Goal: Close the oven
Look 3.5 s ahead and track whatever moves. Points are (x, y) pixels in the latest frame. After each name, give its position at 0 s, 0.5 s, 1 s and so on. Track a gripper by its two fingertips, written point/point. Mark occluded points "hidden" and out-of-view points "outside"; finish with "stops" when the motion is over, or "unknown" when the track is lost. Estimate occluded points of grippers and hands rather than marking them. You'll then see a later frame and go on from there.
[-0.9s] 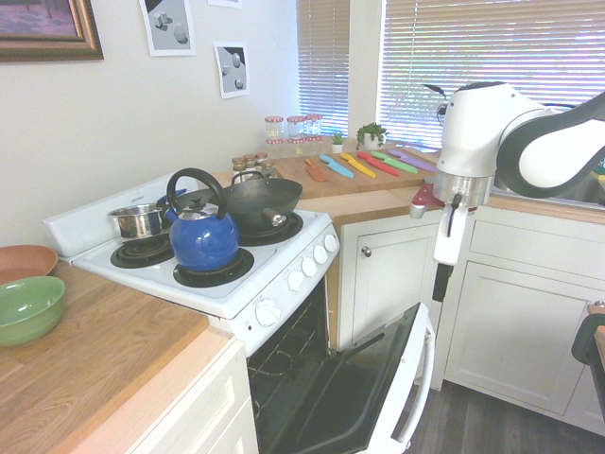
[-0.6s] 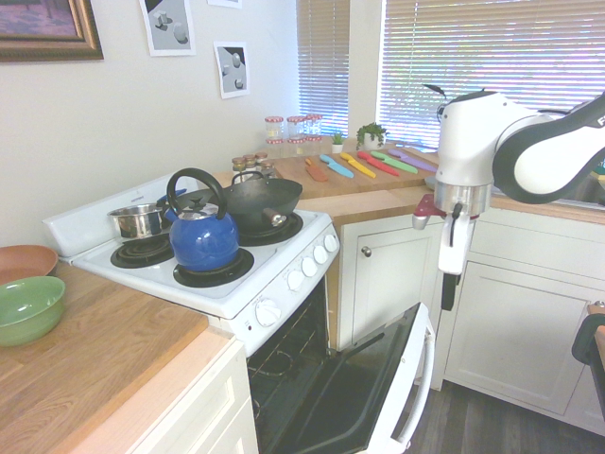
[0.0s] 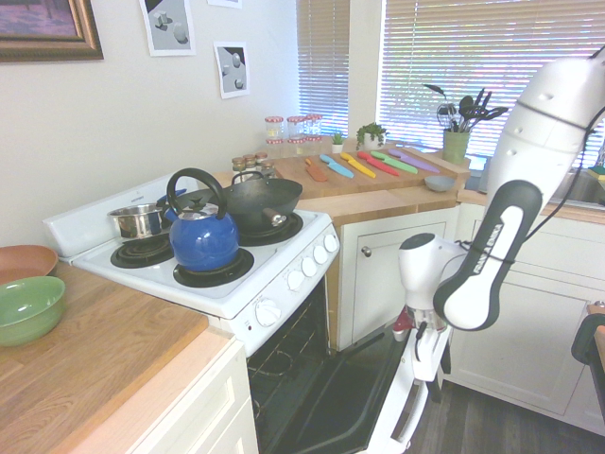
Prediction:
white oven door: (354, 395) (349, 394) (330, 391) (330, 391) (330, 391) (328, 391) (306, 390) (298, 386)
robot gripper: (438, 402)/(447, 374) (407, 405)/(419, 378) (356, 384)/(372, 358) (372, 380)/(388, 353) (387, 376)/(403, 349) (366, 393)/(382, 367) (314, 380)/(334, 354) (281, 358)/(302, 332)

